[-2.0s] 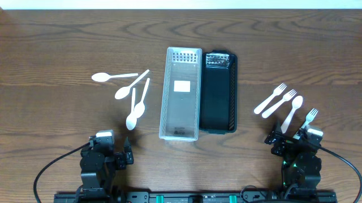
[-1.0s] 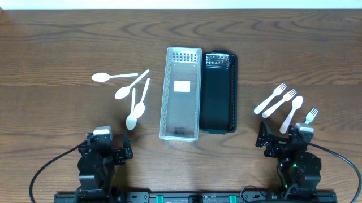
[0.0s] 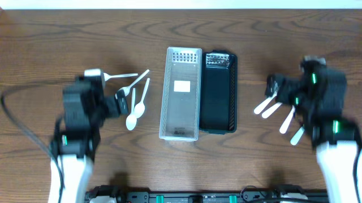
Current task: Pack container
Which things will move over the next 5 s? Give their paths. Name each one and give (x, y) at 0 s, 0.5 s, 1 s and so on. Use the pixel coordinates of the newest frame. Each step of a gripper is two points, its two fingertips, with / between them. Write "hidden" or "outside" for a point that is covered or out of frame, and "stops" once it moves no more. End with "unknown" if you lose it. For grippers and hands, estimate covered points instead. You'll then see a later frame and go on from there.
white plastic fork: (270, 99) (270, 99) (270, 99) (270, 98) (269, 98) (243, 98) (217, 99) (221, 100) stops
white plastic fork: (279, 104) (279, 104) (279, 104) (279, 104) (279, 104) (279, 104) (279, 104) (279, 104) (279, 104) (278, 101) (273, 85)
robot's left gripper: (92, 93)/(122, 90) (98, 83)/(126, 80) stops
robot's right gripper: (268, 75)/(298, 82) (269, 68)/(291, 79) (266, 83)/(283, 94) (265, 89)/(276, 97) (271, 94)/(271, 94) (243, 65)/(243, 65) (211, 86)/(227, 86) (282, 81)/(300, 90) (276, 99)/(290, 110) (276, 99)/(284, 105) (275, 91)/(276, 91)

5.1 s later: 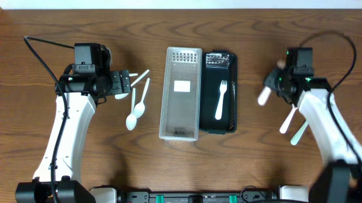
white plastic fork: (271, 82) (229, 80) (210, 102) (210, 102) (210, 102) (210, 102) (210, 102) (210, 102) (213, 102) stops
white plastic spoon: (292, 114) (292, 114) (292, 114) (292, 114) (292, 114) (284, 106) (257, 82) (221, 95) (222, 99) (223, 104) (223, 104)
robot's right gripper: (270, 76)/(271, 77) (219, 85)/(222, 85) (252, 76)/(271, 82) (287, 98)/(303, 109) (286, 107)/(300, 116) (289, 109)/(290, 110) (248, 74)/(249, 74) (216, 89)/(230, 90) (285, 79)/(307, 90) (295, 116)/(315, 131) (302, 122)/(316, 136)

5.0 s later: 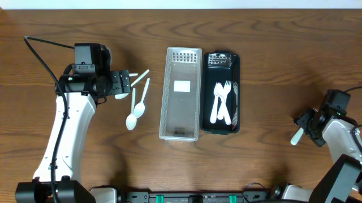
pale mint plastic fork: (304, 126) (307, 129) (291, 91) (247, 87) (223, 88) (218, 95) stops
robot's left gripper: (99, 84)/(127, 81) (98, 84)/(127, 81) (99, 84)/(127, 81) (99, 84)/(127, 81) (99, 86)/(127, 82) (101, 87)/(129, 83) (101, 77)/(128, 75) (124, 73)/(143, 80) (127, 80)/(140, 87) (130, 82)/(138, 86) (135, 86)/(135, 86)
robot's right gripper: (302, 122)/(316, 136) (304, 127)/(307, 130) (287, 87)/(289, 88) (232, 81)/(234, 81) (217, 88)/(230, 89) (268, 53)/(292, 60) (298, 64)/(326, 79) (298, 65)/(326, 79) (297, 66)/(326, 80) stops

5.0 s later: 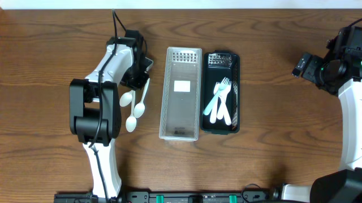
white plastic spoon: (134, 90) (151, 78) (180, 100) stops
white plastic spoon: (132, 112) (132, 112) (132, 112) (132, 112) (132, 112) (132, 112) (132, 112) (131, 114) (130, 119) (145, 104) (175, 95)
robot's left gripper: (134, 87)/(135, 88) (160, 66)/(161, 67) (165, 89)/(184, 93) (117, 92)/(138, 92) (113, 103)/(133, 104) (116, 100)/(134, 100) (119, 103)/(134, 103) (127, 107)/(138, 107) (132, 114)/(132, 114) (135, 85)/(135, 85) (177, 88)/(184, 89)

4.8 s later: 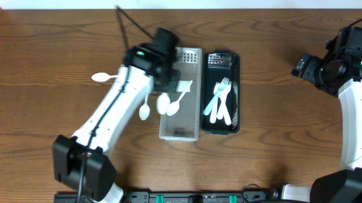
white plastic spoon: (167, 89) (191, 108) (185, 107) (185, 107) (185, 107) (185, 107) (187, 108) stops
white plastic spoon: (146, 100) (146, 100) (146, 100) (145, 100) (147, 92) (151, 78) (182, 90) (187, 93) stops
robot's left gripper: (170, 85)/(170, 85) (158, 87)/(178, 91) (121, 85)/(140, 84) (133, 97)/(148, 98) (144, 103)/(145, 103) (146, 78)/(147, 79) (177, 88)/(185, 91) (127, 52)/(142, 49) (98, 74)/(102, 63) (107, 81)/(109, 70) (111, 84)/(112, 74)

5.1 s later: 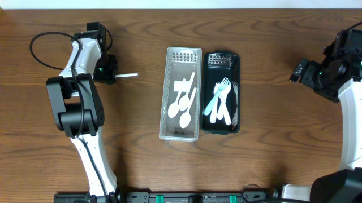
white plastic spoon: (114, 77) (118, 80) (153, 83) (177, 87) (182, 92) stops
robot's left gripper: (111, 83)/(112, 76) (121, 80)/(121, 80) (150, 69)/(151, 69) (172, 83)/(182, 87) (156, 76)/(184, 85) (112, 69)/(151, 79) (74, 79)/(120, 87) (45, 75)/(97, 74) (53, 90)/(96, 84) (83, 123)/(117, 120) (94, 128)/(124, 125)

